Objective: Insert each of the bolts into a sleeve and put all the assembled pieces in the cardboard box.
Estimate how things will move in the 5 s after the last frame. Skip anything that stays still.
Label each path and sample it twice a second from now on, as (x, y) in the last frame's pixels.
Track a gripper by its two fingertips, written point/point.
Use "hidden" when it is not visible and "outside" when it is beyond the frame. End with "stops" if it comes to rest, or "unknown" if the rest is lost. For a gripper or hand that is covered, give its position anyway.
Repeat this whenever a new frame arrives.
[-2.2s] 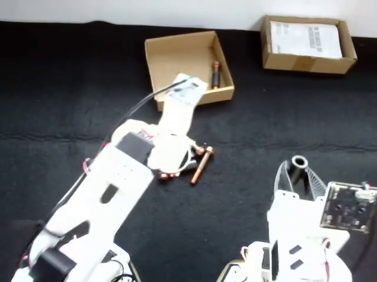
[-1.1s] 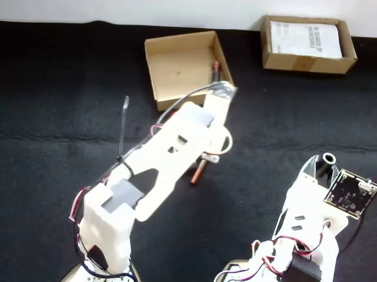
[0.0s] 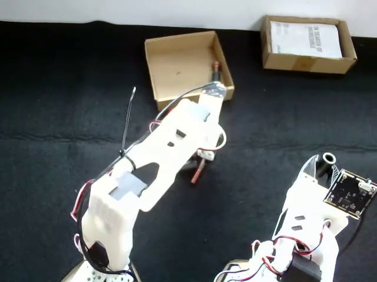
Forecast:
copper bolt: (202, 165) (202, 164) (204, 160) (209, 158) (225, 138) (239, 115) (237, 90) (199, 78) (162, 66) (125, 54) (158, 68)
dark metal sleeve: (325, 164) (325, 164) (325, 164) (316, 167) (272, 166) (260, 145) (251, 133) (251, 133) (251, 133) (251, 133) (247, 133)
left gripper: (196, 154)/(209, 159) (197, 155)/(211, 160) (203, 153)/(210, 157) (207, 151)/(214, 155) (224, 130)/(232, 134) (236, 106)/(244, 108) (233, 82)/(242, 85) (195, 73)/(206, 76) (157, 64)/(170, 67) (119, 55)/(134, 58) (152, 72)/(165, 75)
right gripper: (317, 156)/(334, 166) (317, 156)/(334, 166) (317, 156)/(334, 166) (307, 159)/(324, 168) (263, 163)/(280, 169) (251, 139)/(267, 142) (242, 128)/(259, 130) (242, 128)/(259, 130) (242, 128)/(259, 130) (242, 128)/(259, 130) (238, 129)/(254, 130)

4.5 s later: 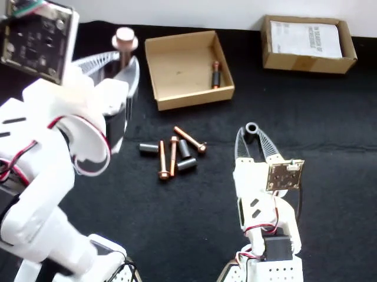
copper bolt: (125, 54) (158, 68) (205, 77) (238, 88) (253, 96) (251, 101) (249, 106) (244, 118) (242, 127) (244, 133) (244, 132)
dark metal sleeve: (251, 133) (247, 133) (246, 133) hidden hidden hidden hidden hidden (240, 134) (242, 137) (243, 137)
left gripper: (119, 55)/(134, 58) (152, 72)/(165, 75) (200, 78)/(212, 81) (234, 87)/(245, 91) (249, 95)/(260, 99) (246, 100)/(257, 103) (244, 104)/(254, 108) (239, 114)/(250, 119) (236, 123)/(252, 132) (214, 126)/(236, 142) (156, 108)/(166, 112)
right gripper: (242, 128)/(259, 130) (238, 129)/(254, 130) (237, 129)/(253, 130) (235, 131)/(252, 133) (234, 133)/(251, 135) (234, 133)/(251, 135) (234, 133)/(251, 134) stops

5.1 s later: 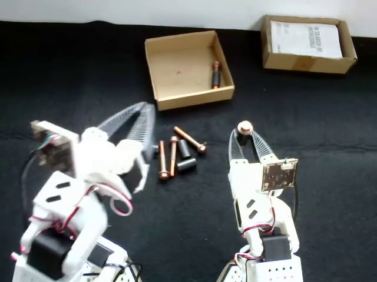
copper bolt: (244, 132) (243, 113) (234, 67) (225, 70) (216, 73) hidden hidden hidden hidden hidden (197, 90)
dark metal sleeve: (243, 137) (243, 118) (234, 70) hidden hidden hidden hidden hidden hidden hidden (197, 93)
shallow open cardboard box: (188, 70) (188, 70) (188, 70) (188, 70) (188, 70) (190, 74) (192, 77) stops
copper bolt with dark sleeve: (216, 76) (216, 76) (216, 76) hidden hidden hidden hidden hidden hidden (223, 82) (223, 82)
left gripper: (144, 104)/(152, 106) (108, 120)/(111, 122) (105, 139)/(109, 140) (103, 145)/(107, 146) (100, 151)/(104, 152) stops
right gripper: (234, 130)/(252, 132) (233, 112)/(252, 114) (224, 68)/(243, 69) (216, 71)/(234, 71) (209, 73)/(224, 72) (200, 82)/(216, 79) (191, 91)/(208, 86) (187, 101)/(202, 97) (183, 119)/(197, 115) (180, 142)/(195, 137) (178, 145)/(194, 140)

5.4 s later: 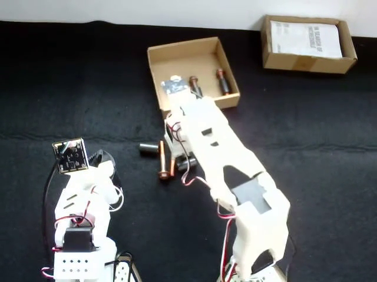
dark metal sleeve: hidden hidden hidden hidden hidden hidden hidden (233, 85) (255, 122) (282, 163) (325, 179)
left gripper: (100, 151)/(104, 152) (100, 151)/(104, 152) (100, 151)/(104, 152) (100, 151)/(104, 152) (100, 151)/(104, 152) (100, 151)/(104, 152) (101, 152)/(105, 153) (102, 154)/(106, 155) (108, 154)/(112, 155) (122, 141)/(127, 143) (159, 135)/(164, 137)
right gripper: (176, 149)/(192, 143) (169, 149)/(185, 143) (169, 150)/(185, 144) (172, 153)/(189, 147) (177, 151)/(190, 147) (178, 138)/(190, 135) (188, 118)/(203, 115) (213, 102)/(232, 99) (244, 130)/(265, 131) (269, 166)/(291, 172) (310, 177)/(332, 189)

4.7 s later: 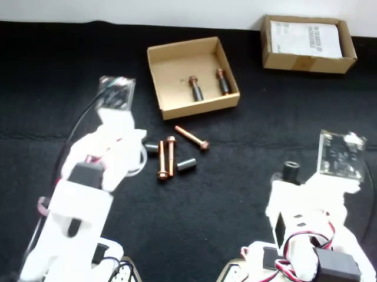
copper bolt: (193, 137) (193, 137) (193, 137) (193, 137) (193, 137) hidden hidden hidden (183, 62) (167, 63) (179, 80)
dark metal sleeve: (290, 173) (326, 186) (328, 202) (328, 202) (328, 202) (327, 199) (306, 183) (272, 160) (242, 147) (233, 142) (227, 143)
left gripper: (130, 134)/(134, 136) (164, 134)/(168, 138) (178, 132)/(178, 140) (184, 131)/(183, 144) (191, 131)/(188, 142) (196, 135)/(194, 143) (199, 117)/(200, 124) (196, 85)/(203, 89) (178, 57)/(187, 59) (163, 58)/(173, 61) (174, 74)/(184, 76)
right gripper: (277, 175)/(298, 182) (314, 182)/(333, 193) (323, 195)/(337, 206) (323, 195)/(337, 206) (323, 195)/(337, 206) (322, 193)/(336, 203) (300, 179)/(315, 187) (264, 159)/(281, 163) (232, 145)/(249, 148) (224, 141)/(241, 143) (217, 142)/(234, 143)

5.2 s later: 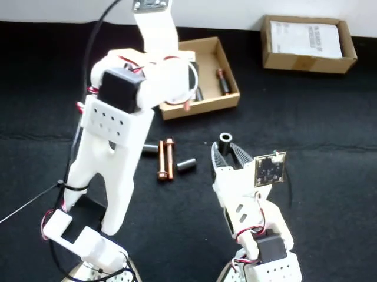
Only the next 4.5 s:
copper bolt: (188, 83) (199, 95) (189, 117) (185, 127) (203, 101) (217, 99) (223, 105) (225, 107) (226, 107) (225, 110)
left gripper: (183, 78)/(194, 79) (194, 88)/(205, 90) (184, 112)/(195, 113) (180, 125)/(191, 127) (197, 100)/(207, 105) (211, 100)/(221, 105) (218, 106)/(227, 111) (220, 108)/(229, 112) stops

